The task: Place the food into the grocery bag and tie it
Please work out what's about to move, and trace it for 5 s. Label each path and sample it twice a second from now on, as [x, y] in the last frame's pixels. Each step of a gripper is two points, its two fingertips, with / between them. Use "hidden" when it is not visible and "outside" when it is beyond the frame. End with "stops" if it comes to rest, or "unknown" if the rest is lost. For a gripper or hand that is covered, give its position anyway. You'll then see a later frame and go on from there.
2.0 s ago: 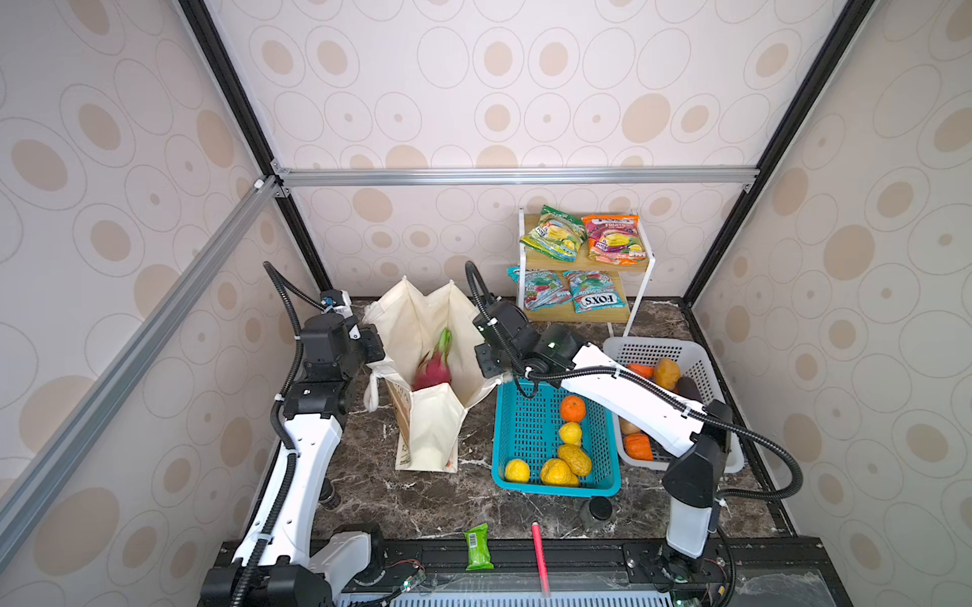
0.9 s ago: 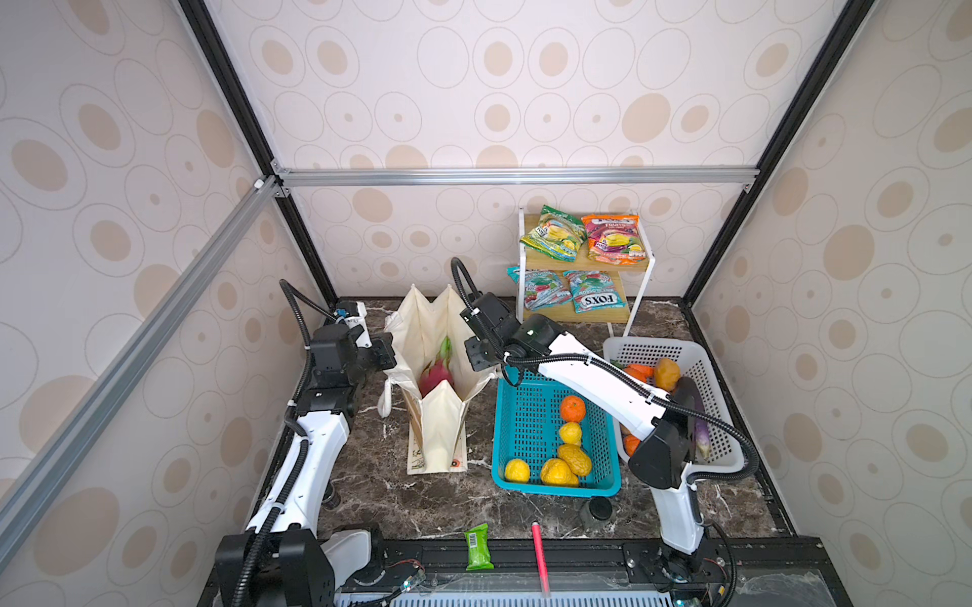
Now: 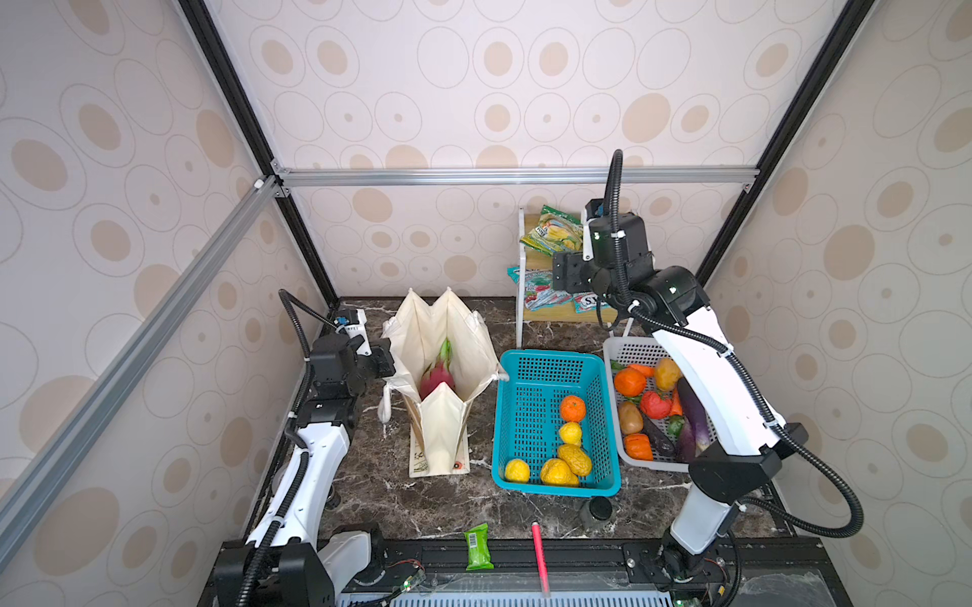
green and yellow candy packet: [554, 234] [554, 234] [554, 234] [554, 234] [554, 234] [554, 232] [554, 243] [554, 243] [554, 242] [550, 240] [538, 245]
robot's right gripper: [554, 261]/[595, 257] [569, 243]/[590, 249] [566, 251]/[582, 258] [561, 252]/[575, 260] [562, 253]/[571, 259] [563, 259]/[565, 260] [572, 262]/[575, 264] [571, 261]/[575, 264] [571, 255]/[571, 255] [570, 236]/[570, 236] [554, 240]/[554, 240]

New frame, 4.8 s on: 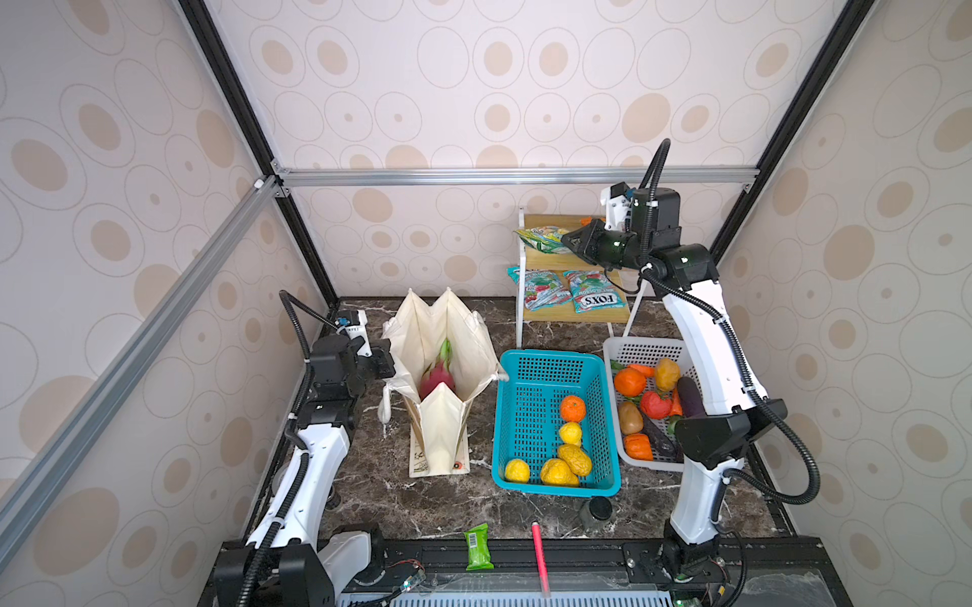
green and yellow candy packet: [545, 240] [523, 258] [483, 306] [457, 314] [438, 322] [434, 326] [425, 329] [433, 352] [435, 370] stops
robot's right gripper: [562, 239]/[562, 239] [537, 248]/[537, 248] [479, 293]/[479, 293] [444, 305]/[444, 305] [437, 308]/[437, 308] [433, 311]/[433, 311] [429, 314]/[429, 314] [447, 343]/[447, 343] [451, 369]/[468, 356] [474, 346]/[505, 333] [483, 350]/[483, 350]

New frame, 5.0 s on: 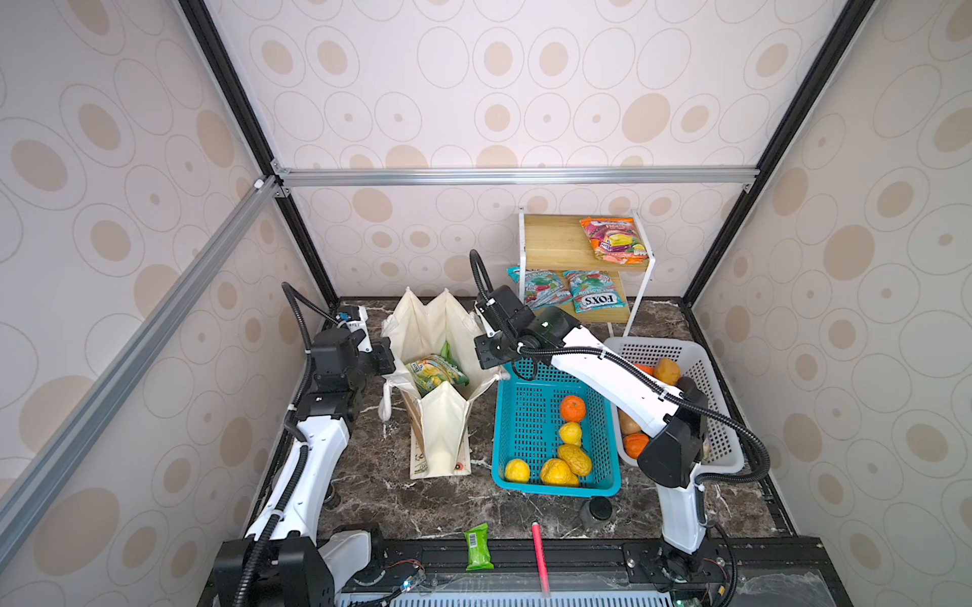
green and yellow candy packet: [437, 372] [456, 366] stops
robot's right gripper: [484, 351]/[484, 351] [515, 341]/[515, 341] [501, 337]/[537, 327] [581, 246]/[628, 248] [608, 248]/[649, 252] [591, 251]/[625, 256] [575, 249]/[606, 255] [611, 238]/[643, 250] [606, 252]/[628, 262] [612, 256]/[612, 256] [607, 247]/[607, 247]

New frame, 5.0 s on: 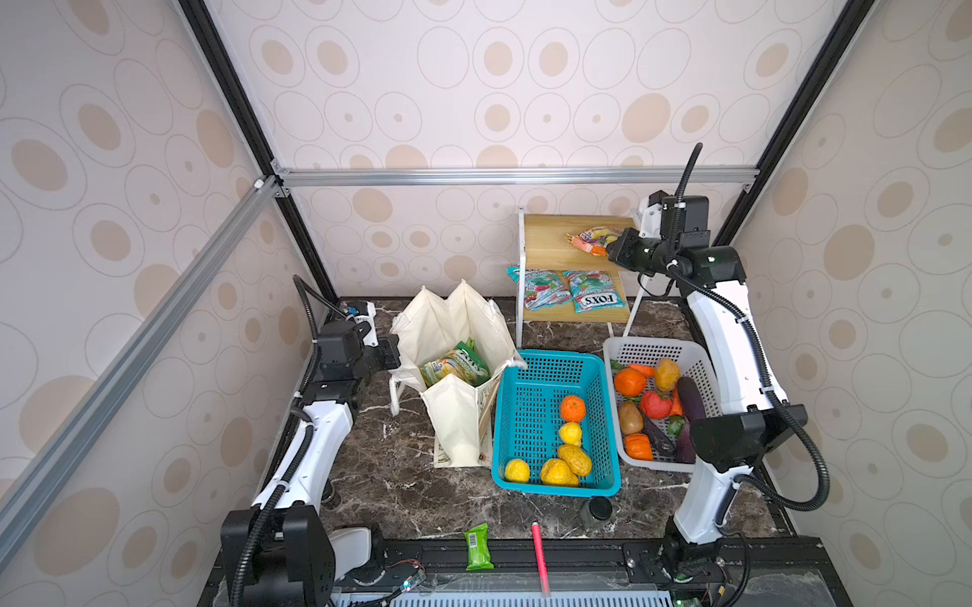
cream cloth grocery bag: [454, 372] [454, 372] [454, 372] [453, 373] [454, 374] [454, 375] [454, 375] [454, 374] [454, 372] [436, 356] [443, 361]
green and yellow candy packet: [457, 366] [457, 366] [457, 366] [457, 367] [457, 366] [458, 366] [460, 366] [460, 365] [459, 364] [434, 353] [451, 360]
orange candy packet: [600, 241] [550, 262] [479, 306] [441, 355] [449, 370] [452, 372] [450, 374] [450, 375] [451, 376] [435, 375] [445, 379]
robot's left gripper: [398, 337]/[398, 337] [398, 337]/[398, 337] [398, 337]/[399, 337] [398, 337]/[399, 337] [399, 337]/[399, 337] [399, 338]/[399, 338] [399, 338]/[399, 338] [399, 338]/[399, 338] [398, 337]/[398, 337] [394, 310]/[394, 310] [385, 322]/[385, 322]
robot's right gripper: [607, 247]/[607, 247] [583, 239]/[583, 239] [486, 286]/[486, 286] [444, 350]/[444, 350] [471, 370]/[471, 370] [467, 371]/[492, 359] [495, 343]/[537, 334] [503, 362]/[536, 358] [497, 355]/[498, 355] [471, 345]/[471, 345] [499, 348]/[499, 348]

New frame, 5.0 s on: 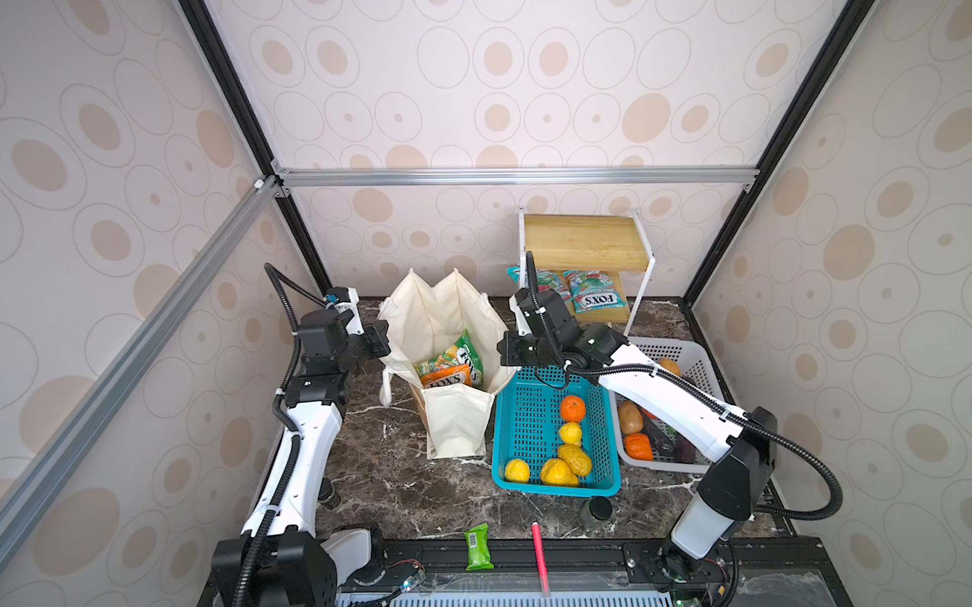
robot's right gripper: [499, 348]/[499, 348] [484, 350]/[514, 350] [531, 329]/[572, 328] [586, 334]/[623, 348] [625, 356]/[654, 377] [635, 409]/[661, 430] [631, 414]/[654, 435] [623, 413]/[648, 433] [622, 412]/[646, 430] stops

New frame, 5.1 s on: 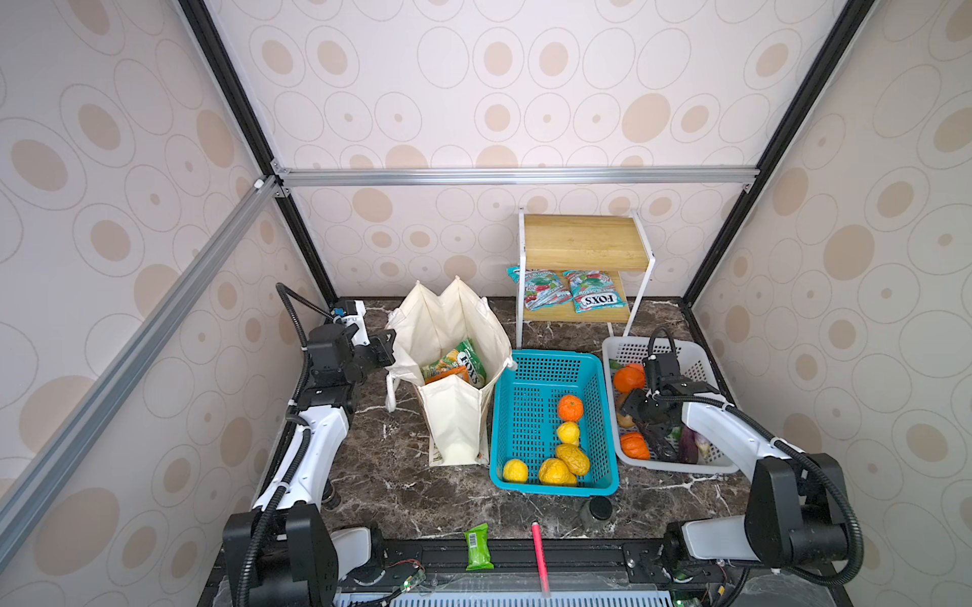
brown potato: [626, 411] [626, 414] [626, 412] [629, 406] [633, 386] [602, 347] [519, 313] [456, 336] [451, 353] [446, 370] hidden
robot's right gripper: [624, 411]/[644, 426] [619, 406]/[641, 422] [619, 411]/[636, 424] [622, 409]/[638, 421] [626, 389]/[642, 401] [596, 350]/[613, 359] [512, 326]/[531, 328] [444, 350]/[464, 345] [438, 378]/[456, 372] [444, 385]/[462, 379] [451, 381]/[487, 368]

